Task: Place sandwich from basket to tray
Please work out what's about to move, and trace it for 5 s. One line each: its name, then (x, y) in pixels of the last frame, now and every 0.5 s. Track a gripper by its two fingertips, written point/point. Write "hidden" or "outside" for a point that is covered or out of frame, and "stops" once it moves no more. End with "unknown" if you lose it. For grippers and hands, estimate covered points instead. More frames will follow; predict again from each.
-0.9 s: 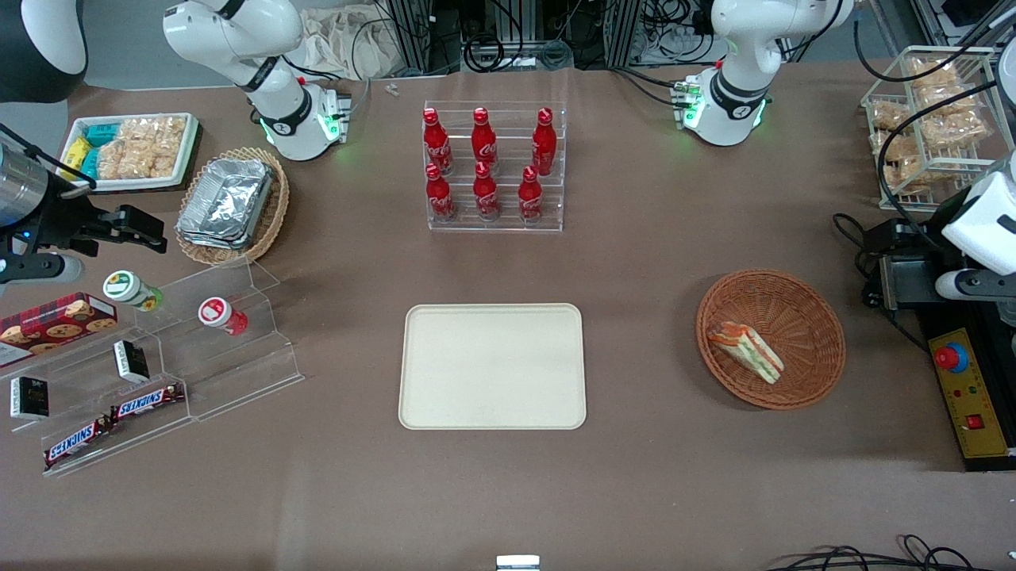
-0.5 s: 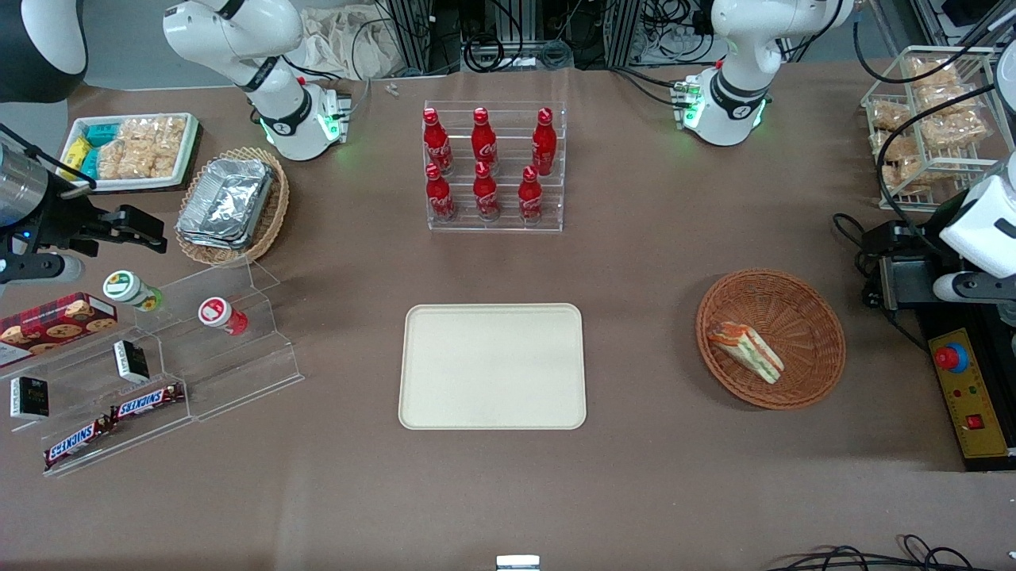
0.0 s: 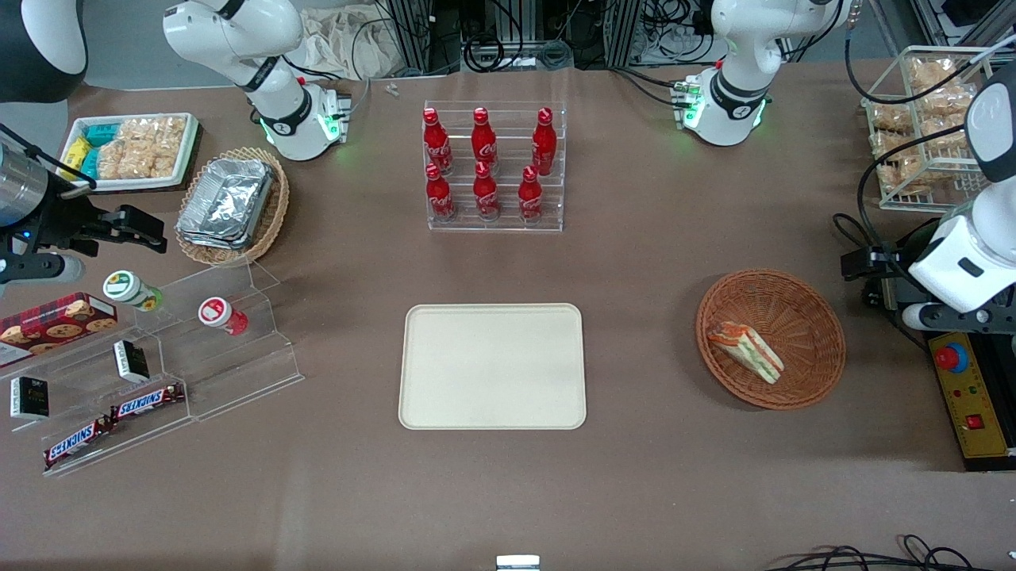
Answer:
wrapped triangular sandwich: (746, 351) (746, 351) (746, 351) (746, 351) (746, 351) (752, 344) (777, 317) (770, 310) (645, 327) hidden hidden
gripper: (846, 284)/(912, 285) (817, 293)/(876, 290) (788, 324)/(833, 304) (765, 367)/(794, 334) (746, 372)/(770, 339) (745, 360)/(759, 340) (781, 330)/(790, 318) (767, 308)/(774, 302) (621, 304)/(630, 303) (569, 332)/(577, 333) (553, 351)/(561, 352)

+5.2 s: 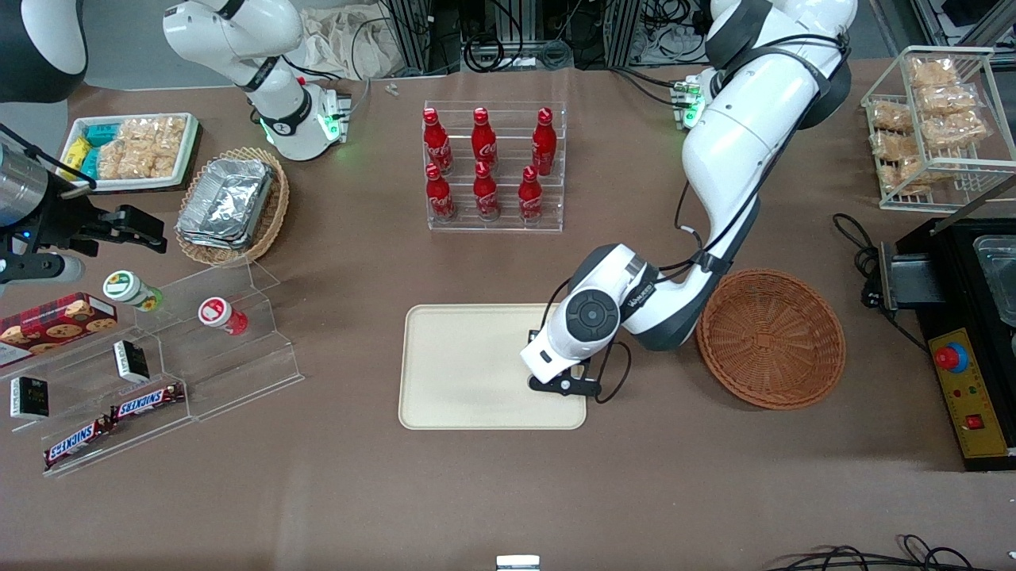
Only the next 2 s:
gripper: (553, 352)/(561, 352) (551, 348)/(586, 346) (636, 318)/(693, 317) (732, 282)/(797, 274) (804, 273)/(874, 268)

